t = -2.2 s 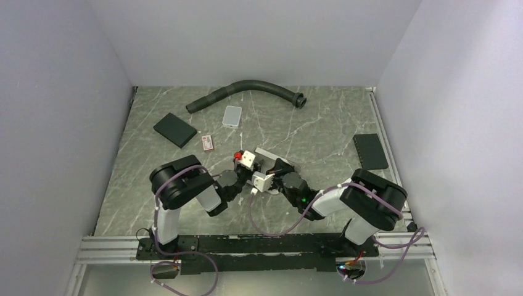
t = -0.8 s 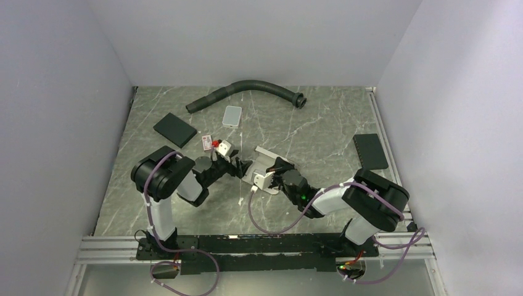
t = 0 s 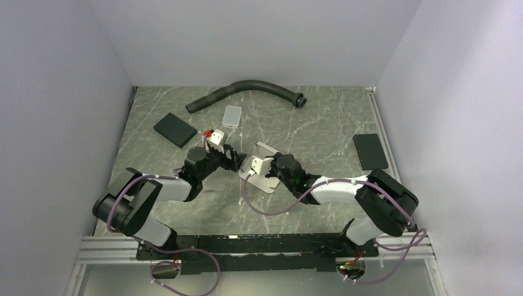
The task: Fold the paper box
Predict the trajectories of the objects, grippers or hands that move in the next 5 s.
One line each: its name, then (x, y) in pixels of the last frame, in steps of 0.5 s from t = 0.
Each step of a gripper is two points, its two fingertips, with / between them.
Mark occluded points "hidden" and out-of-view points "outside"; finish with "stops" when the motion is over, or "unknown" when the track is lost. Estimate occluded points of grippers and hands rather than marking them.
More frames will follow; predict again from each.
white paper box: (261, 168) (264, 166) (269, 165) (272, 166) (273, 165) (275, 164) (275, 165) (271, 167) (262, 167) stops
robot's left gripper: (231, 146)/(246, 154) (228, 148)/(244, 155) (222, 151)/(239, 152) (225, 166)/(241, 157) (233, 162)/(248, 152) (238, 164)/(250, 158) (246, 172)/(252, 168) (254, 154)/(258, 151) (233, 147)/(238, 144) (206, 153)/(217, 148) (206, 165)/(217, 160)
robot's right gripper: (277, 153)/(277, 153) (280, 151)/(280, 151) (286, 152)/(286, 152) (282, 165)/(286, 159) (280, 167)/(290, 155) (295, 151)/(297, 150) (292, 158)/(292, 158) (283, 168)/(283, 168) (287, 160)/(292, 156) (274, 143)/(277, 137) (271, 148)/(273, 145)

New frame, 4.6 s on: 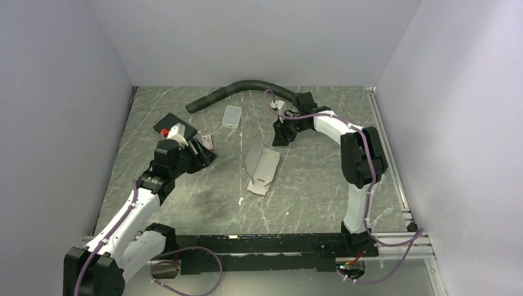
robot's right gripper: (273, 145)/(275, 140) (271, 149)/(273, 146) (271, 151)/(273, 149) (271, 151)/(271, 151) (269, 154)/(270, 153) (268, 159)/(269, 156) (268, 158)/(269, 157) (269, 160)/(272, 154) (265, 157)/(270, 149) (268, 158)/(270, 155) (274, 151)/(275, 151)

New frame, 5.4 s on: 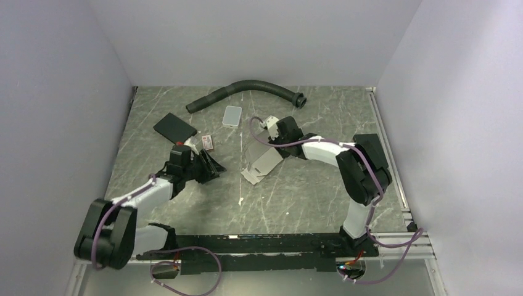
robot's left gripper: (219, 174)/(225, 169) (241, 163)/(241, 163) (246, 165)/(246, 165) (249, 166)/(249, 166) (253, 163)/(253, 163) (242, 162)/(243, 161) (219, 168)/(228, 163) (239, 175)/(242, 174) (250, 175)/(250, 175) stops
robot's right gripper: (280, 151)/(281, 150) (278, 154)/(284, 150) (271, 168)/(272, 152) (271, 180)/(268, 168) (269, 180)/(267, 175) (279, 178)/(276, 168) (279, 174)/(278, 171) (272, 176)/(272, 175) (268, 178)/(268, 177) stops

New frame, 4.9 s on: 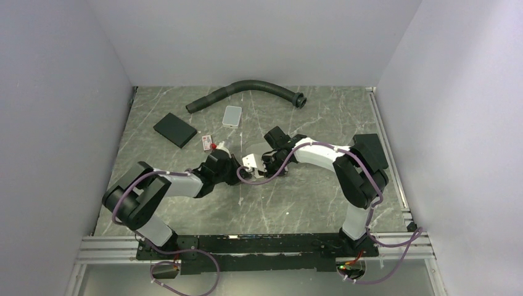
robot's left gripper: (250, 175)/(250, 175) (256, 173)/(256, 173) (260, 175)/(260, 175) (250, 164)/(251, 163) (238, 179)/(243, 184) (248, 180)/(253, 186) (251, 173)/(256, 180) (244, 165)/(253, 182) (245, 177)/(252, 191) (249, 177)/(254, 187) (250, 174)/(255, 184)

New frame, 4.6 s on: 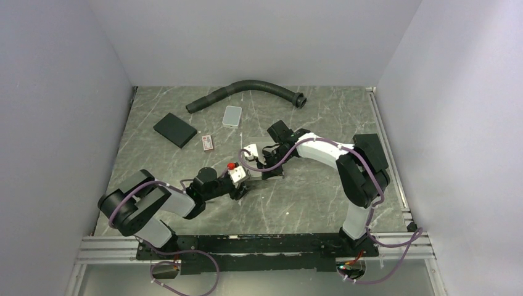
robot's left gripper: (249, 176)/(254, 186) (250, 174)/(255, 184) (254, 175)/(256, 179) (255, 178)/(255, 178) (248, 171)/(253, 179) (223, 165)/(235, 172) (218, 165)/(228, 167) (234, 164)/(237, 164) (243, 166)/(244, 166) stops

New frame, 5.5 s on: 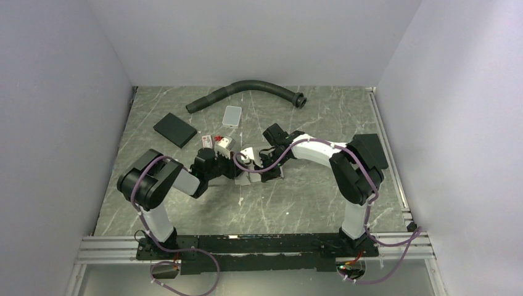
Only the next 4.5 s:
white paper box: (259, 166) (261, 166) (263, 166) (265, 165) (266, 165) (268, 168) (271, 170) stops
robot's left gripper: (245, 166)/(247, 167) (245, 164)/(248, 167) (246, 166)/(249, 170) (247, 168)/(250, 171) (247, 167)/(250, 171) (250, 167)/(252, 171) (250, 172)/(253, 176) (252, 173)/(255, 178) (257, 178)/(259, 185) (260, 178)/(261, 185)
robot's right gripper: (262, 182)/(262, 181) (262, 182)/(262, 181) (265, 180)/(264, 173) (282, 164)/(284, 157) (282, 170)/(294, 158) (282, 167)/(288, 162) (286, 164)/(287, 163) stops

